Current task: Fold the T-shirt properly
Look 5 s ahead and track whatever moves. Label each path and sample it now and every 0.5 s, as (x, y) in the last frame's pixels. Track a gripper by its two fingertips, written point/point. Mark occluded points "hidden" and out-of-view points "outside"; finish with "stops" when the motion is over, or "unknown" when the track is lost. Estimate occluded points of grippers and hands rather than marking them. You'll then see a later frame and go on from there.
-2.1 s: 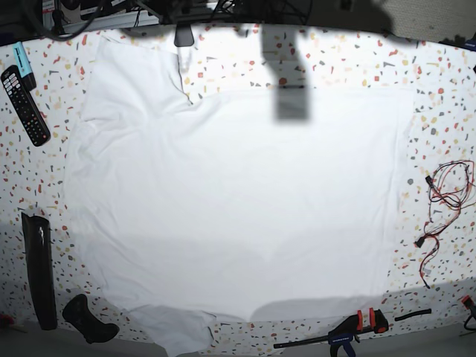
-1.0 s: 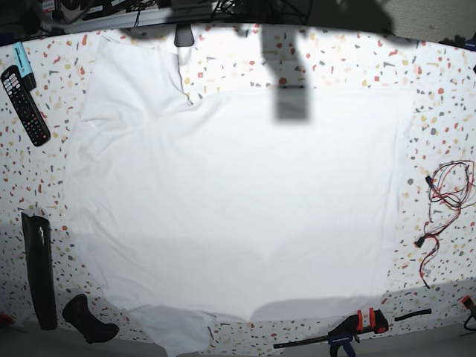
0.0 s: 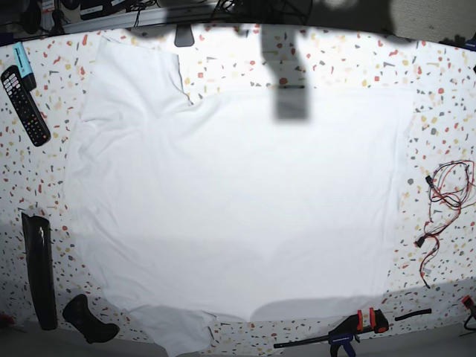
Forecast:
robot's left gripper: outside outside outside outside (390, 26)/(381, 22) (372, 49)/(362, 45) (378, 70)/(368, 64) (384, 85)/(375, 78) (393, 95)/(383, 88) (393, 95)/(383, 88) (368, 61)/(361, 52)
robot's right gripper: outside outside outside (166, 11)/(148, 24) (148, 54)/(128, 64) (140, 55)/(124, 66) (92, 44)/(82, 54) (80, 51)/(77, 54) (69, 51)/(65, 54) (26, 117)/(20, 120) (96, 13)/(95, 19)

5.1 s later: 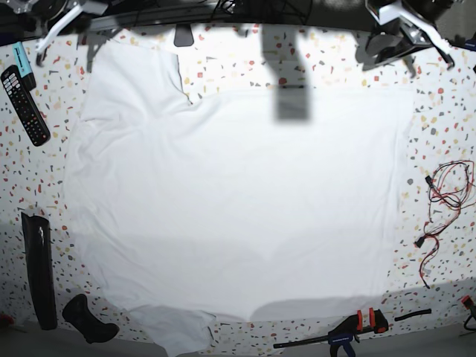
robot's left gripper: (369, 60)/(363, 52) (355, 80)/(342, 64) (391, 108)/(383, 97) (379, 94)/(374, 78) (391, 96)/(387, 81) (386, 87)/(386, 87) stops
robot's right gripper: (90, 26)/(88, 32) (88, 36)/(80, 64) (88, 36)/(80, 63) (87, 42)/(75, 68) (86, 41)/(74, 68) (86, 41)/(74, 68) (95, 20)/(86, 47) (123, 21)/(116, 46) (119, 34)/(109, 58) (116, 40)/(107, 63) (109, 49)/(108, 50)

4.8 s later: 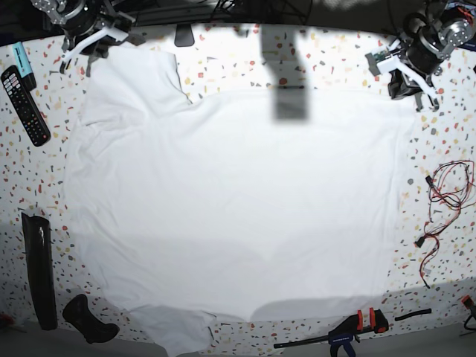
white T-shirt: (227, 195) (226, 201) (226, 208) (225, 214) (226, 225) (226, 225) (227, 231) (229, 243) stops
robot's left gripper: (386, 87)/(386, 86) (388, 96)/(388, 96) (405, 124)/(404, 123) (397, 172)/(397, 172) (399, 187)/(399, 187) (401, 186)/(400, 186) (402, 184)/(401, 184) (413, 230)/(412, 230) (404, 231)/(403, 231) (401, 225)/(401, 225) (406, 203)/(406, 203)
robot's right gripper: (111, 45)/(107, 54) (107, 59)/(106, 60) (114, 84)/(113, 86) (110, 147)/(109, 149) (106, 187)/(105, 188) (120, 175)/(119, 176) (101, 178)/(100, 179) (95, 233)/(93, 233) (119, 264)/(118, 265) (136, 259)/(135, 260) (112, 268)/(111, 269)

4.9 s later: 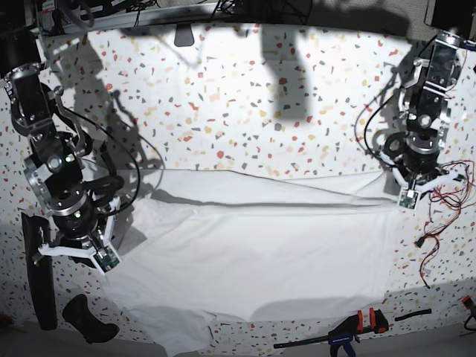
robot's left gripper: (406, 206)/(405, 206) (407, 209)/(406, 208) (397, 224)/(397, 224) (398, 249)/(397, 249) (385, 238)/(384, 238) (391, 240)/(390, 239) (389, 241)/(388, 241) (389, 241)/(388, 241) (404, 255)/(385, 249) (369, 244)/(356, 228) (348, 188)/(339, 170)
robot's right gripper: (112, 269)/(111, 270) (112, 268)/(110, 269) (133, 261)/(132, 261) (125, 290)/(124, 290) (137, 292)/(136, 293) (137, 292)/(135, 292) (140, 296)/(120, 302) (133, 300)/(113, 305) (135, 281)/(118, 290) (140, 242)/(127, 261) (109, 159)/(104, 172)

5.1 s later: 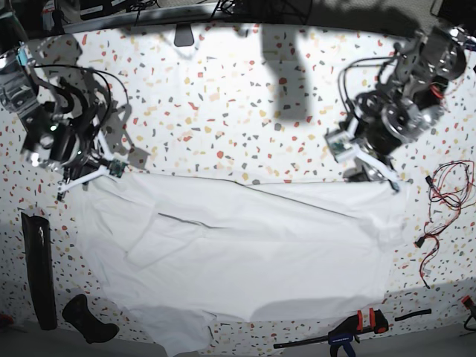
white T-shirt: (231, 248) (231, 248) (231, 248) (231, 248) (233, 248) (236, 249) (238, 246) (231, 221) (230, 178) (228, 151) (227, 135)
black, red and blue bar clamp: (347, 332) (347, 332) (347, 332) (347, 332) (347, 332) (347, 332) (347, 332) (354, 320) stops
robot's left gripper: (342, 180)/(334, 161) (343, 192)/(334, 176) (346, 197)/(337, 181) (351, 191)/(344, 175) (363, 190)/(356, 174) (364, 187)/(364, 186) (367, 179)/(366, 179) (371, 139)/(370, 138) (369, 84)/(368, 83) (369, 70)/(368, 69) (369, 40)/(369, 39)
robot's right gripper: (108, 152)/(104, 166) (117, 156)/(113, 176) (113, 160)/(111, 178) (116, 167)/(114, 177) (125, 179)/(125, 182) (130, 179)/(130, 181) (121, 176)/(121, 178) (93, 148)/(93, 150) (78, 111)/(78, 113) (77, 67)/(76, 68) (77, 50)/(77, 52)

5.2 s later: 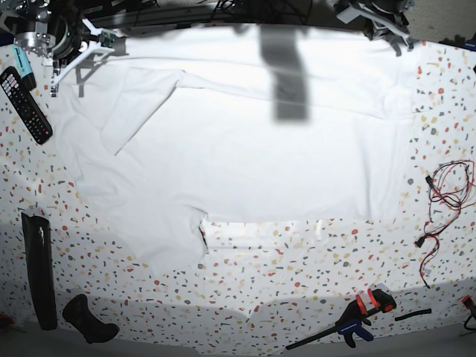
robot's left gripper: (369, 41)/(369, 40) (370, 41)/(369, 40) (378, 26)/(374, 18) (404, 59)/(398, 52) (380, 129)/(371, 122) (352, 211)/(340, 204) (385, 235)/(376, 229) (386, 239)/(379, 235) (382, 215)/(372, 214) (365, 207)/(356, 205) (363, 209)/(362, 209)
robot's right gripper: (77, 55)/(77, 57) (72, 50)/(71, 65) (85, 31)/(84, 53) (107, 39)/(106, 62) (120, 147)/(104, 166) (66, 204)/(48, 215) (58, 243)/(39, 250) (59, 243)/(40, 249) (58, 241)/(40, 247) (58, 241)/(39, 247) (44, 246)/(25, 253)

